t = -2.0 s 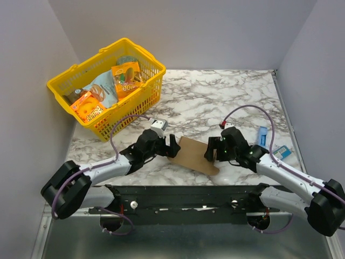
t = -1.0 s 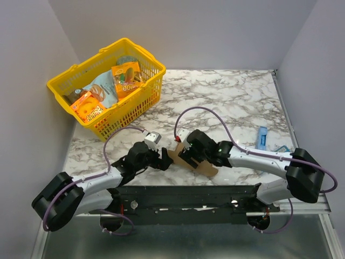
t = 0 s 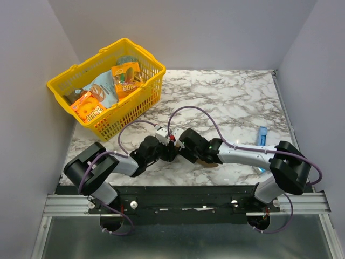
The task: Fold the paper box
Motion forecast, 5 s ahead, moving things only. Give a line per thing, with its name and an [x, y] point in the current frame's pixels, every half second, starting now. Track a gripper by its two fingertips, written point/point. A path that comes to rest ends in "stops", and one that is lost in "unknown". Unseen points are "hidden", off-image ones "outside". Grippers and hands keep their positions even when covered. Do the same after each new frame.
brown paper box: [195, 154] [196, 153] [195, 154] [195, 154] [195, 154] [196, 150] [191, 139] [188, 134] [187, 134] stops
robot's left gripper: [171, 147]/[179, 151] [172, 146]/[181, 152] [174, 145]/[182, 154] [174, 146]/[183, 155] [173, 151]/[180, 158] [175, 155]/[176, 157] [181, 152]/[181, 152] [180, 148]/[180, 148] stops
robot's right gripper: [189, 155]/[195, 145] [189, 156]/[195, 146] [188, 159]/[193, 148] [188, 159]/[193, 148] [188, 159]/[193, 148] [188, 158]/[194, 147] [188, 155]/[196, 141] [189, 154]/[198, 138] [182, 150]/[189, 133] [177, 146]/[183, 130] [176, 143]/[180, 132]

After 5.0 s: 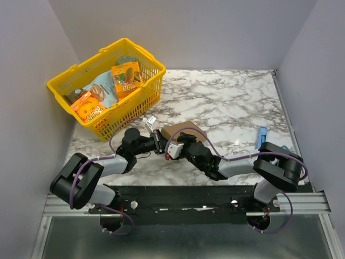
brown paper box: [184, 135] [186, 139] [194, 144] [196, 142] [192, 141] [192, 141] [192, 141] [192, 141] [194, 141] stops
robot's left gripper: [179, 146]/[179, 146] [165, 125]/[171, 124] [147, 117]/[158, 119] [144, 125]/[156, 127] [145, 127]/[157, 128] [158, 128]/[170, 134] [160, 125]/[170, 135] [164, 129]/[171, 136] [169, 129]/[172, 133] [171, 127]/[177, 133] [173, 129]/[176, 132]
robot's right gripper: [176, 143]/[180, 132] [181, 143]/[186, 132] [189, 149]/[192, 138] [187, 143]/[190, 133] [183, 139]/[188, 124] [206, 128]/[218, 119] [211, 138]/[220, 133] [213, 137]/[220, 133] [214, 137]/[219, 135] [216, 138]/[222, 135] [219, 139]/[225, 137]

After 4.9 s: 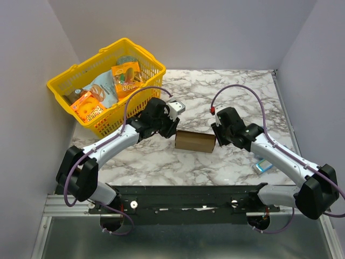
robot's left gripper: [173, 129]/[176, 132] [175, 132]/[176, 133] [176, 130]/[176, 130] [179, 126]/[179, 126] [180, 127]/[180, 127] [181, 129]/[181, 129] [182, 129]/[182, 129] [182, 129]/[182, 129] [182, 130]/[182, 130] stops

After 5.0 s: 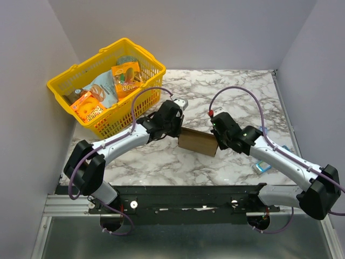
robot's right gripper: [222, 141]/[222, 141] [221, 140]/[221, 140] [218, 139]/[218, 139] [216, 136]/[216, 136] [214, 135]/[214, 135] [213, 134]/[213, 134] [212, 132]/[212, 132] [211, 132]/[211, 132] [213, 134]/[213, 134] [212, 136]/[212, 136] [206, 140]/[219, 138]

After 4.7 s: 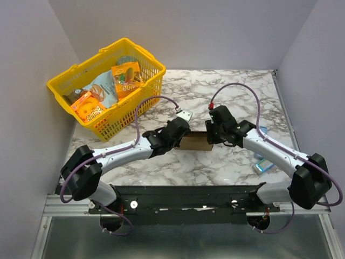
robot's left gripper: [177, 136]/[177, 136] [179, 137]/[179, 137] [179, 137]/[179, 137] [177, 137]/[180, 139] [174, 134]/[187, 142] [178, 115]/[186, 117] [183, 119]/[187, 120] [182, 121]/[183, 121] [181, 122]/[183, 122] [177, 121]/[182, 123] [180, 124]/[182, 124]
robot's right gripper: [207, 140]/[214, 139] [208, 135]/[222, 134] [205, 131]/[214, 131] [204, 135]/[213, 136] [204, 134]/[213, 136] stops

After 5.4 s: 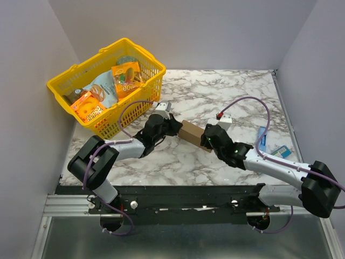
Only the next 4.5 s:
brown paper box: [197, 136] [196, 138] [196, 139] [198, 140] [201, 137] [203, 138] [220, 124] [231, 116] [236, 115] [239, 114]
robot's left gripper: [181, 126]/[182, 126] [179, 129]/[180, 129] [178, 129]/[181, 129] [174, 136]/[178, 137] [167, 149]/[178, 152] [156, 131]/[171, 135] [148, 123]/[164, 127] [141, 119]/[157, 122] [135, 101]/[152, 103] unknown
robot's right gripper: [202, 136]/[211, 137] [202, 138]/[210, 139] [202, 139]/[210, 140] [199, 146]/[208, 146] [194, 161]/[209, 156] [197, 147]/[212, 139] [211, 124]/[223, 119] [227, 113]/[242, 111] [224, 90]/[242, 87] unknown

